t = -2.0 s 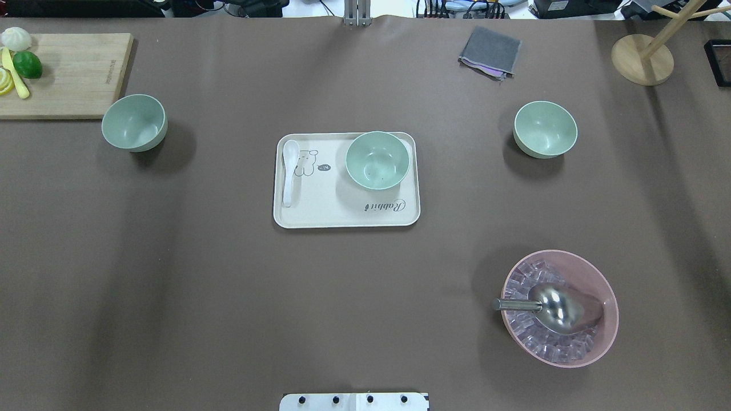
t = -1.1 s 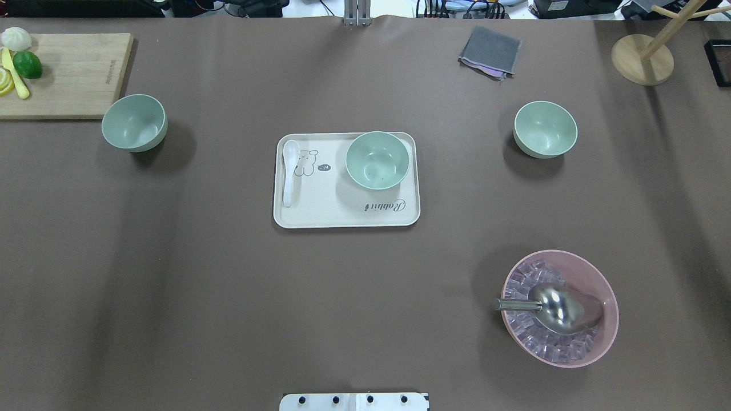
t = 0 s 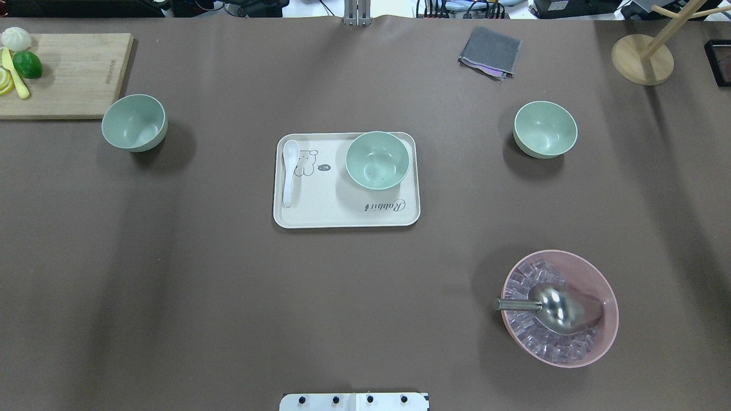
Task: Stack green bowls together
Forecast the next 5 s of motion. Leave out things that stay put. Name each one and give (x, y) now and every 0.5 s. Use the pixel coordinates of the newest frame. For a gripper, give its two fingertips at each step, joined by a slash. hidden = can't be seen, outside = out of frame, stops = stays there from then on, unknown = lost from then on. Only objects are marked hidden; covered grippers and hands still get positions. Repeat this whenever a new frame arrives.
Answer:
light green bowl: (135, 123) (135, 123) (135, 123) (135, 123) (135, 123) (135, 123) (135, 123) (135, 123) (135, 123) (138, 129) (117, 79)
robot's left gripper: outside outside outside outside outside outside outside (52, 110)/(92, 107) (94, 130)/(129, 129) (112, 133)/(115, 132) (87, 88)/(89, 88)
robot's right gripper: outside outside outside outside outside outside outside (729, 128)/outside (720, 125)/outside (714, 121)/outside (686, 103)/outside

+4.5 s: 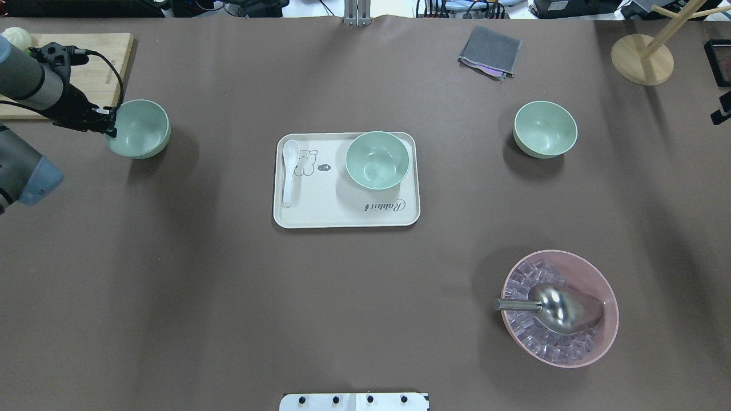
light green bowl: (138, 129) (117, 78) (128, 44) (146, 28) (184, 43) (246, 75) (313, 110) (361, 136) (378, 151) (381, 155) (383, 154)
light green bowl: (545, 129) (545, 129) (545, 129) (545, 129) (545, 129) (541, 116) (538, 98) (549, 80) stops
robot's left gripper: (112, 132)/(115, 132) (87, 88)/(89, 87) (97, 57)/(99, 56) (114, 45)/(116, 44) (159, 67)/(161, 66) (199, 87)/(201, 86) (280, 129)/(282, 128) (335, 152)/(337, 151) (349, 169)/(351, 168) stops
robot's right gripper: (714, 121)/outside (686, 103)/outside (605, 111)/(647, 110) (564, 127)/(602, 127) (564, 137)/(587, 136) (561, 132)/(564, 132) (564, 106)/(566, 106) (576, 89)/(578, 89) stops

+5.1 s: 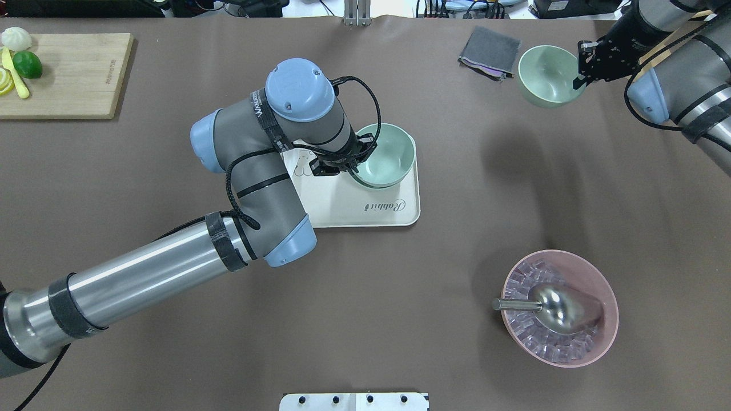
light green bowl: (551, 75) (551, 75) (519, 69) (468, 66) (389, 103) (373, 138) (375, 144) (377, 148) stops
robot's left gripper: (353, 170)/(355, 169) (349, 167)/(361, 161) (304, 139)/(342, 121) (156, 86)/(203, 74) (79, 68)/(127, 58) (75, 68)/(123, 58) (75, 68)/(123, 58) (75, 68)/(123, 58) (71, 65)/(119, 55) outside/(49, 40) outside
robot's right gripper: (575, 87)/(577, 88) (575, 87)/(577, 88) (563, 78)/(565, 78) (498, 77)/(500, 78) (420, 113)/(422, 114) (404, 145)/(407, 145) (411, 151)/(413, 151) (413, 150)/(417, 151) (414, 129)/(443, 133) (504, 84)/(549, 90) (676, 94)/(724, 88)

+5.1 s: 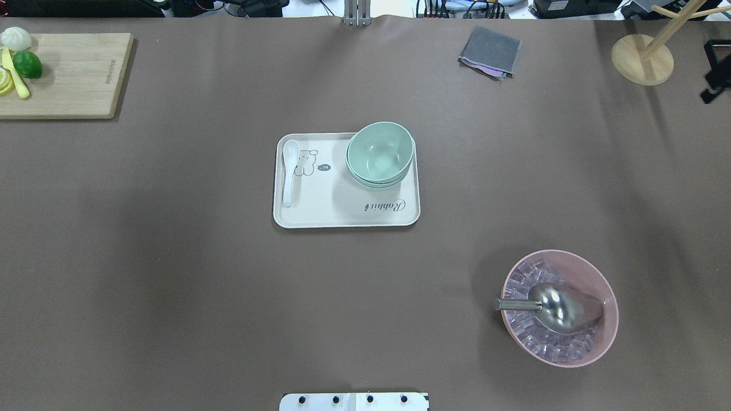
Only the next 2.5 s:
robot's right gripper: (699, 100)/outside outside outside outside outside outside

